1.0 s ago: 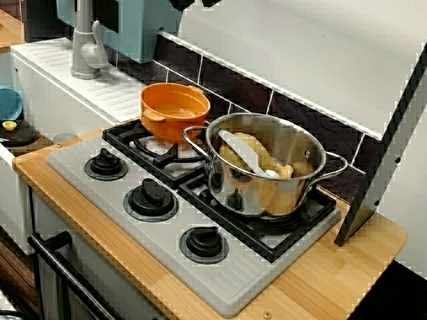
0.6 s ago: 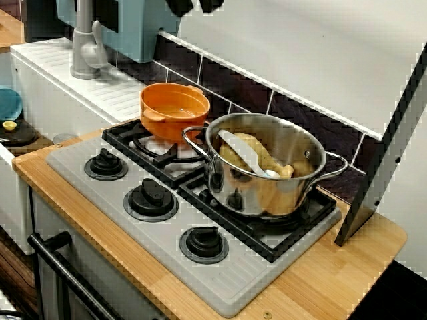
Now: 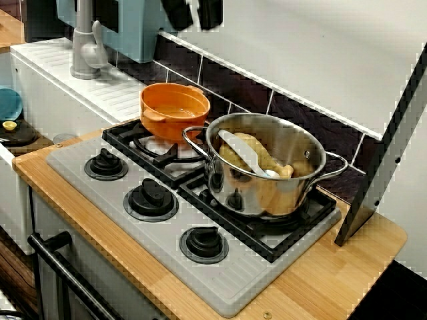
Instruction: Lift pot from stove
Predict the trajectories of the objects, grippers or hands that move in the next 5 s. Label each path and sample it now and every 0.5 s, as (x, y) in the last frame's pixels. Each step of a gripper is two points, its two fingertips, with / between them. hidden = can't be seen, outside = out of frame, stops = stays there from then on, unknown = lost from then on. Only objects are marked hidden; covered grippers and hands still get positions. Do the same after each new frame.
orange pot: (175, 112) (175, 112) (175, 112) (175, 112) (175, 112) (175, 112) (175, 112) (175, 112) (175, 112) (175, 107) (175, 102)
black robot gripper: (180, 30)/(209, 29) (183, 86)/(211, 96) (194, 89)/(224, 99) (200, 93)/(230, 104) (197, 94)/(225, 106) (192, 94)/(221, 106) (191, 95)/(226, 103) (189, 99)/(225, 107) (187, 103)/(223, 110) (191, 106)/(218, 113) (195, 110)/(212, 115)

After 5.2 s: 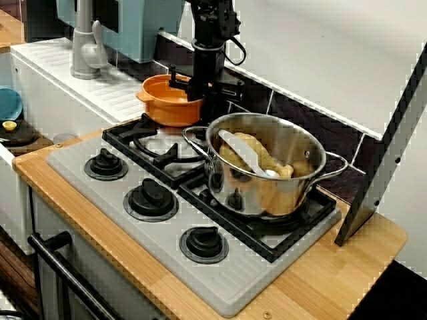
orange pot: (175, 100) (173, 72) (171, 45) (166, 20) (161, 12) (158, 7) (156, 2) (153, 1) (153, 2) (158, 1) (160, 0)
black robot gripper: (197, 111)/(209, 116) (194, 81)/(208, 85) (192, 51)/(206, 55) (187, 26)/(202, 26) (182, 18)/(197, 19) (179, 15)/(193, 15) (176, 10)/(190, 10) (173, 8)/(187, 8) (173, 9)/(187, 10) (177, 9)/(191, 10) (179, 9)/(193, 9)

